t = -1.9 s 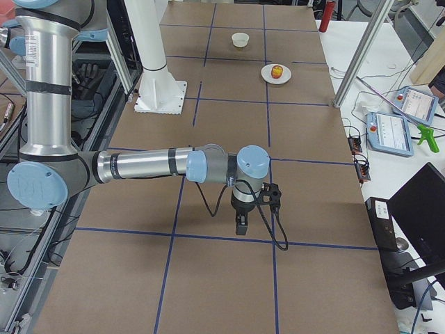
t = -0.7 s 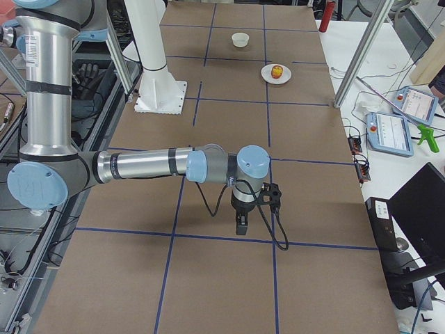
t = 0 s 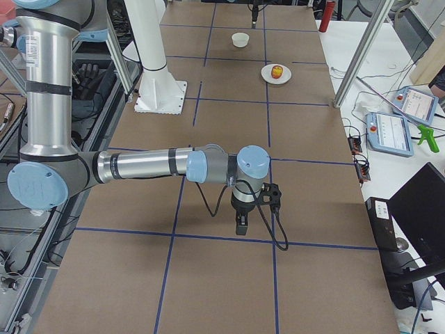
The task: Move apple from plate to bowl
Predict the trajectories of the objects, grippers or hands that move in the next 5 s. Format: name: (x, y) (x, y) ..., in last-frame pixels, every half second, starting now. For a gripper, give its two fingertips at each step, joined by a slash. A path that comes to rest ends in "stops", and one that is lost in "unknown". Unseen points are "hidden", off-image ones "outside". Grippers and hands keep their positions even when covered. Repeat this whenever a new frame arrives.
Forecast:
red-yellow apple: (277, 72) (277, 72) (277, 72) (277, 72) (277, 72) (276, 71) (275, 65) (273, 59) (253, 43) (239, 33) (237, 32)
robot's left gripper: (251, 27)/(251, 32) (260, 51)/(261, 57) (269, 58)/(271, 65) (274, 66)/(277, 73) (273, 70)/(275, 77) (274, 71)/(276, 78) (274, 73)/(276, 78) (270, 61)/(271, 65) (251, 43)/(251, 48) (236, 33)/(234, 38) (236, 34)/(234, 39)

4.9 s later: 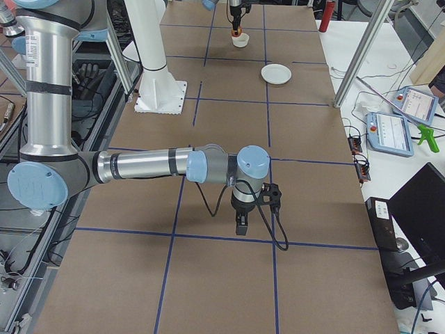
robot's left gripper: (236, 34)/(234, 38) (237, 36)/(235, 41) (239, 38)/(238, 43) (240, 36)/(237, 42) (241, 28)/(239, 34) (246, 5)/(242, 11) outside/(245, 0) stops

